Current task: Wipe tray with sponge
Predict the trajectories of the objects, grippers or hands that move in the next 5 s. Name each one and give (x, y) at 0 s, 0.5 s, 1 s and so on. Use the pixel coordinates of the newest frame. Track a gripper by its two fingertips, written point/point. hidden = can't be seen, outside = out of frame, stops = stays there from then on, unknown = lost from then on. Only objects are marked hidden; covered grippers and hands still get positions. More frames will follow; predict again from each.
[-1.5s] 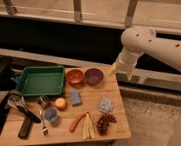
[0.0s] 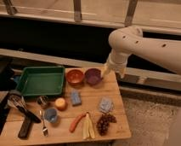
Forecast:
robot's right gripper: (103, 75)/(123, 76) (86, 79)/(104, 78) (84, 82)/(101, 81) (81, 86)/(98, 85) (77, 93)/(93, 91) (72, 91)/(88, 88) (72, 92)/(87, 89) (70, 92)/(85, 89) (70, 93)/(85, 89) (70, 95)/(85, 92) (72, 97)/(83, 94)

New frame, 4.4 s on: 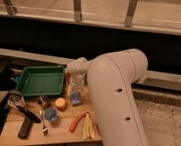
blue sponge: (76, 98) (76, 98) (78, 98) (82, 90) (77, 80) (66, 73) (62, 72) (59, 70) (49, 70) (45, 73) (44, 77)
robot's right gripper: (70, 95)/(85, 91) (71, 97)/(84, 94) (77, 95)/(80, 94) (81, 86)/(83, 86) (75, 74)/(76, 74) (61, 67)/(62, 67) (61, 67)/(62, 67) (58, 66)/(59, 65) (45, 65)/(46, 65) (41, 70)/(42, 70) (41, 71)/(42, 70)

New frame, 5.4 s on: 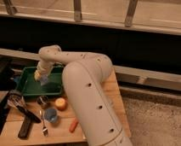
blue sponge: (44, 80) (45, 83) (47, 83) (46, 81) (47, 82) (51, 83) (51, 83) (47, 86) (45, 86) (44, 83) (45, 83)
robot's right gripper: (42, 76)/(43, 76) (42, 80)/(43, 79) (46, 78)/(47, 78) (44, 76)/(45, 76) (42, 82)/(43, 82) (50, 81)/(51, 81) (48, 79)/(49, 79) (42, 84)/(43, 84) (50, 82)/(51, 82) (45, 78)/(45, 78) (37, 82)/(38, 82)

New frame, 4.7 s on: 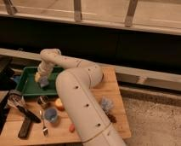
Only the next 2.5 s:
blue sponge: (44, 82) (47, 84) (47, 85) (43, 82) (45, 82) (50, 83)
robot's right gripper: (41, 79)/(42, 78) (40, 84)/(41, 83) (49, 80)/(50, 79) (41, 77)/(42, 77) (41, 81)/(42, 80) (49, 80)/(50, 80)

